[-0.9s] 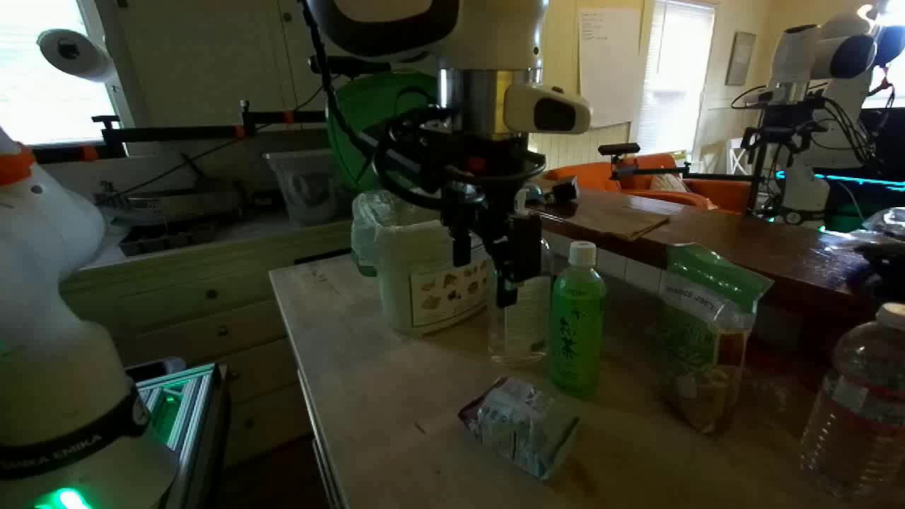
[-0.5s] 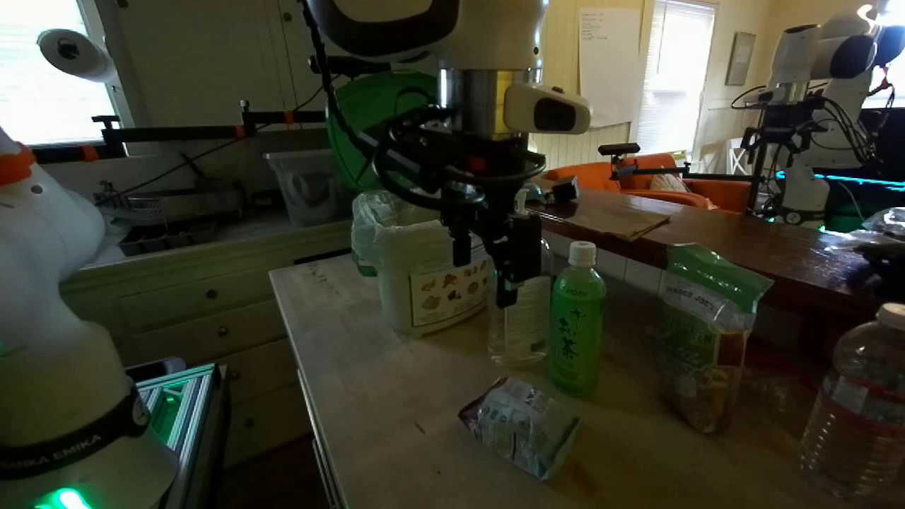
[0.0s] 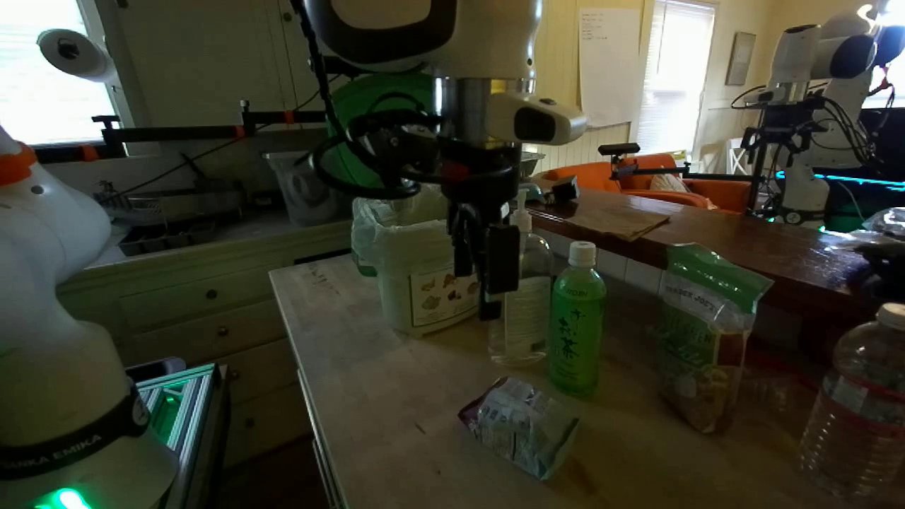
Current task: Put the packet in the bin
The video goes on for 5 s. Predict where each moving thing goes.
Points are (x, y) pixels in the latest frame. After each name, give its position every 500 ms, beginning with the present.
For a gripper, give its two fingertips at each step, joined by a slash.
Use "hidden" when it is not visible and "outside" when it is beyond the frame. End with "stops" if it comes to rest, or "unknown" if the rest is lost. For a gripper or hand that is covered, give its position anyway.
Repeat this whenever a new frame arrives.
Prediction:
crinkled snack packet: (519, 426) (519, 426) (519, 426) (519, 426) (521, 422) (525, 413) (528, 391) (534, 307) (538, 220) (525, 138) (485, 126)
gripper: (488, 318)/(463, 279) (483, 362)/(483, 319) (479, 410)/(491, 357) (507, 432)/(517, 374) (521, 429)/(532, 372) (525, 410)/(530, 380) (522, 410)/(523, 399) (521, 360)/(521, 352) (541, 214)/(537, 211) (525, 134)/(520, 133) (479, 127)/(473, 125)

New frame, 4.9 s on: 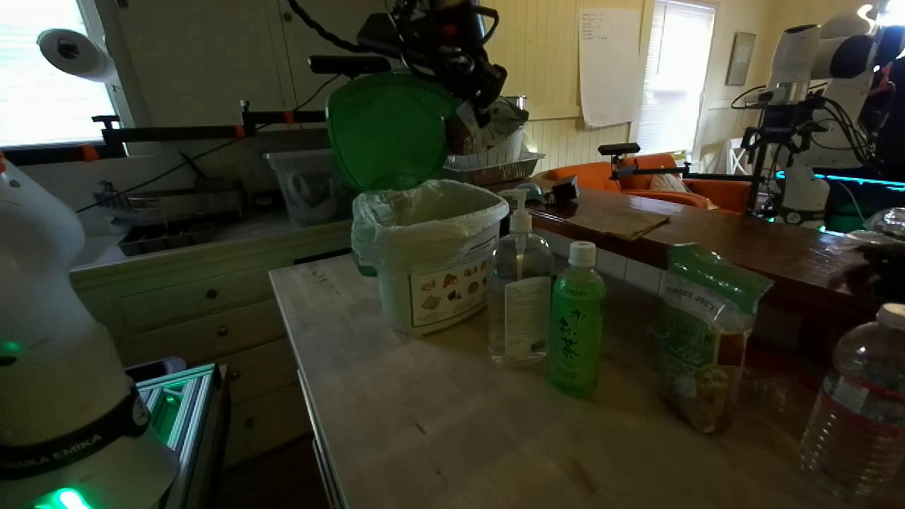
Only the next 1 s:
gripper: (483, 125)/(477, 123) (458, 148)/(452, 146) (458, 160)/(437, 151)

